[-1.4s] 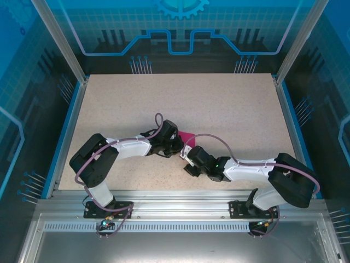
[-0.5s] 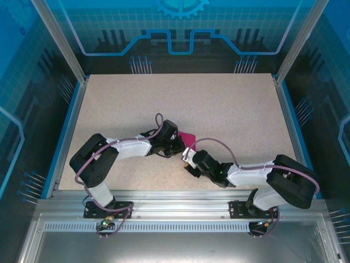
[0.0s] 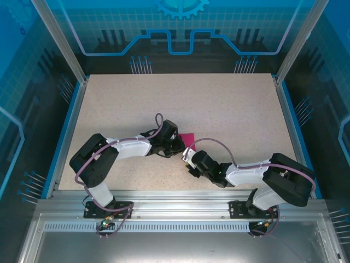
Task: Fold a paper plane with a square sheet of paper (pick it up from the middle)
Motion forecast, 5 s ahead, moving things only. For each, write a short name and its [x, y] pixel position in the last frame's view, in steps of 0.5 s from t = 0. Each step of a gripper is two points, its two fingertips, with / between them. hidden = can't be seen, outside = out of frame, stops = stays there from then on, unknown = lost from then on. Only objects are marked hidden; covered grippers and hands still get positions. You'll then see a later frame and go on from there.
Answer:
pink paper plane: [187, 142] [187, 142] [187, 142] [188, 142] [190, 144] [192, 144] [194, 145] stops
robot's left gripper: [184, 150]/[184, 149] [184, 150]/[184, 150] [185, 149]/[185, 149] [184, 149]/[187, 148] [182, 146]/[190, 142] [189, 149]/[195, 147] [197, 147]/[202, 145] [200, 145]/[205, 143] stops
robot's right gripper: [189, 162]/[192, 158] [187, 161]/[192, 156] [189, 159]/[190, 158] [190, 159]/[190, 159] [195, 156]/[196, 156] [201, 155]/[201, 155] [202, 155]/[203, 155] [203, 154]/[208, 154] [203, 155]/[208, 155] stops

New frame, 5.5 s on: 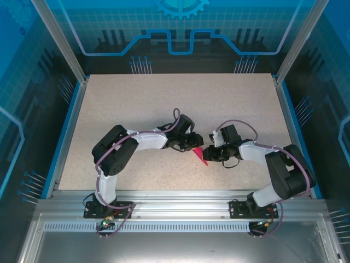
robot's right gripper: [202, 157]/[205, 157] [204, 158]/[204, 158] [203, 158]/[205, 158] [205, 152]/[207, 152] [200, 159]/[201, 159] [202, 162]/[203, 162] [202, 162]/[203, 163] [203, 164]/[204, 164] [206, 166]/[207, 167] [208, 164]/[209, 165] [202, 160]/[203, 160]

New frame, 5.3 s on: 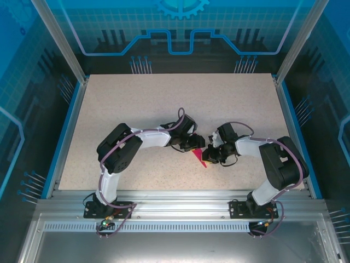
robot's left gripper: [197, 148]/[203, 146] [194, 147]/[202, 145] [194, 148]/[201, 147] [190, 142]/[196, 141] [183, 135]/[189, 133] [182, 127]/[189, 126] [196, 140]/[203, 139] [194, 148]/[201, 148] stops
robot's right gripper: [202, 160]/[203, 160] [202, 160]/[203, 160] [202, 160]/[203, 160] [202, 160]/[203, 160] [202, 160]/[203, 160] [202, 160]/[203, 160] [202, 160]/[203, 160] [202, 159]/[203, 159] [199, 159]/[200, 159] [201, 163]/[202, 164] [205, 168]/[207, 169]

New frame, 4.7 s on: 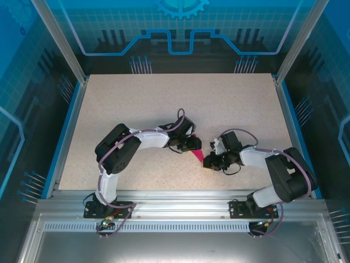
robot's left gripper: [194, 148]/[199, 148] [194, 148]/[200, 148] [195, 148]/[201, 147] [189, 140]/[195, 139] [180, 130]/[187, 128] [181, 132]/[190, 130] [183, 148]/[194, 145] [187, 147]/[196, 144] [183, 153]/[184, 153] [181, 154]/[182, 154] [178, 156]/[181, 155]
robot's right gripper: [202, 166]/[204, 167] [206, 166]/[207, 167] [202, 162]/[204, 162] [203, 162]/[204, 163] [202, 162]/[204, 163] [201, 157]/[205, 158] [211, 146]/[223, 147] [213, 149]/[228, 151] [208, 154]/[223, 156] [198, 156]/[209, 157] [192, 153]/[203, 153]

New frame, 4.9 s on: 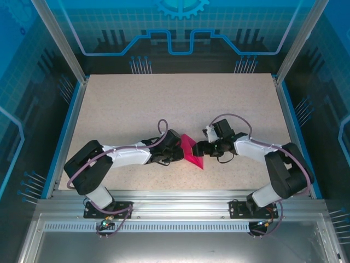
pink paper plane: [191, 151] [191, 151] [191, 150] [191, 150] [190, 150] [190, 143] [193, 134] [193, 131] [192, 126] stops
robot's left gripper: [179, 156]/[181, 155] [178, 156]/[181, 155] [176, 157]/[179, 156] [176, 157]/[179, 156] [176, 156]/[179, 155] [171, 154]/[174, 153] [164, 152]/[167, 151] [159, 153]/[163, 151] [156, 150]/[160, 149] stops
robot's right gripper: [193, 153]/[205, 153] [189, 155]/[197, 154] [187, 158]/[196, 155] [190, 158]/[196, 155] [191, 157]/[194, 156] [194, 153]/[195, 152] [195, 138]/[196, 138] [195, 139]/[197, 138] [193, 129]/[195, 129] [193, 133]/[195, 133] [191, 125]/[200, 124]

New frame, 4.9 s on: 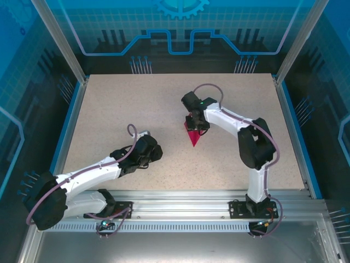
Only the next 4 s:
robot's left gripper: [154, 152]/[159, 150] [148, 150]/[155, 148] [127, 143]/[145, 138] [108, 142]/[128, 135] [102, 139]/[122, 133] [104, 136]/[123, 132] [110, 128]/[128, 126] [113, 124]/[131, 123] [114, 124]/[132, 123]
robot's right gripper: [192, 129]/[199, 128] [203, 116]/[222, 114] [239, 129]/[260, 130] [232, 125]/[251, 125] [226, 125]/[244, 123] stops

